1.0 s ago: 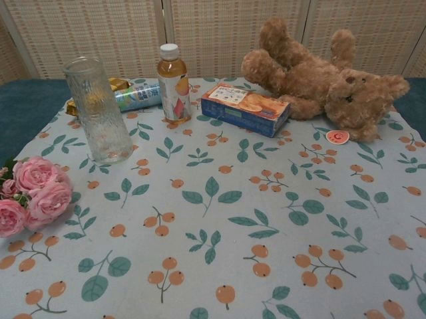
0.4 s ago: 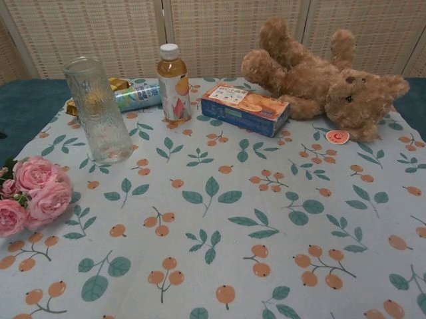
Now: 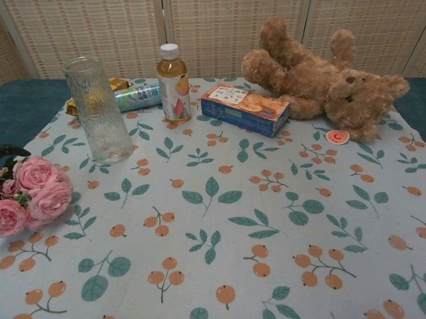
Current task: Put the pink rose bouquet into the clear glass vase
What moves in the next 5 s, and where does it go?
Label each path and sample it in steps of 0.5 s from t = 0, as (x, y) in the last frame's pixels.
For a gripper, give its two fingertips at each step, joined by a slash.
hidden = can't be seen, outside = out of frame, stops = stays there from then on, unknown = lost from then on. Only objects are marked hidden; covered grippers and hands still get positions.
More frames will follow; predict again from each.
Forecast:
pink rose bouquet: (30, 196) (31, 193) (35, 181) (17, 92) hidden (51, 10) (78, 10) (89, 10) (89, 8) (91, 8) (93, 10)
robot gripper: (30, 154)/(8, 191) (40, 159)/(17, 191) (39, 159)/(28, 174) outside outside outside outside outside outside outside outside

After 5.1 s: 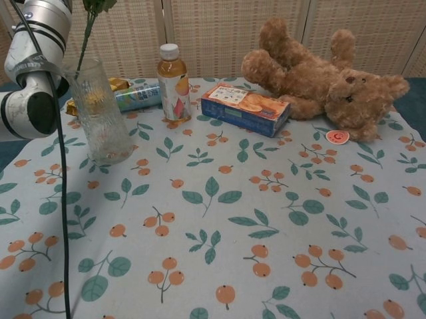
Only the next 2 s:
pink rose bouquet: (94, 10) (84, 14) (75, 24) (76, 33) (79, 37)
robot gripper: outside outside (71, 15)/(74, 27) (67, 24)/(73, 54) (59, 13)/(71, 65)

